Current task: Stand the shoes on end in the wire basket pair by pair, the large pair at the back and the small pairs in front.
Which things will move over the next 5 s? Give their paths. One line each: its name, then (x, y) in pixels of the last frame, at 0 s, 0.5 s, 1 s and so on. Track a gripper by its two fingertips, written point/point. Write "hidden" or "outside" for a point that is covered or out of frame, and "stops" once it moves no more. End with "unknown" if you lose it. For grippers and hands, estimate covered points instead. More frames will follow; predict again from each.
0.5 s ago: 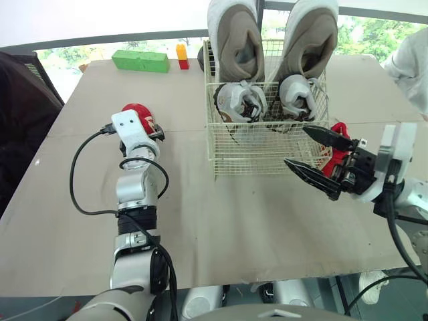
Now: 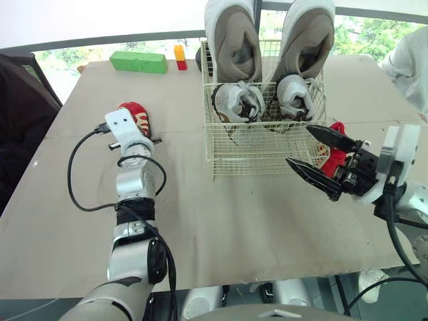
small red shoe: (135, 124) (191, 126) (246, 128) (259, 142) (255, 144) (259, 120) (248, 107) (233, 105) (227, 107) (237, 123) (233, 130)
left gripper: (132, 133)/(140, 131) (175, 122)/(179, 130) (218, 112)/(218, 130) (233, 122)/(227, 137) (228, 117)/(227, 139) (209, 86)/(215, 114) (222, 117)/(226, 119) (219, 104)/(225, 110) (213, 104)/(220, 115) (226, 123)/(231, 139) (225, 139)/(231, 167)
right gripper: (306, 127)/(286, 158) (294, 108)/(279, 140) (282, 90)/(272, 123) (270, 123)/(262, 140) (269, 125)/(261, 144) (269, 112)/(262, 125) (260, 108)/(253, 119) (273, 121)/(259, 141) (309, 139)/(286, 173) (322, 146)/(302, 175) (329, 144)/(316, 163)

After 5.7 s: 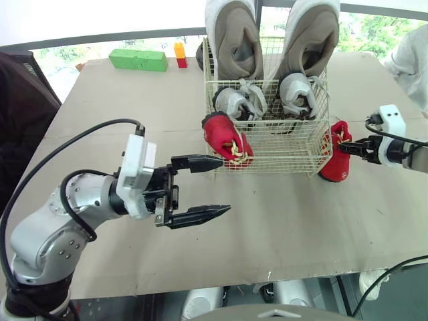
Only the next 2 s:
small red shoe: (334, 152) (331, 111) (328, 70) (304, 111) (290, 135)
left gripper: (224, 162)/(231, 207) (222, 157)/(231, 198) (220, 153)/(230, 189) (204, 158)/(215, 195) (195, 161)/(206, 198)
right gripper: (339, 142)/(337, 146) (344, 106)/(337, 111) (349, 69)/(337, 76) (323, 121)/(304, 131) (307, 152)/(285, 165)

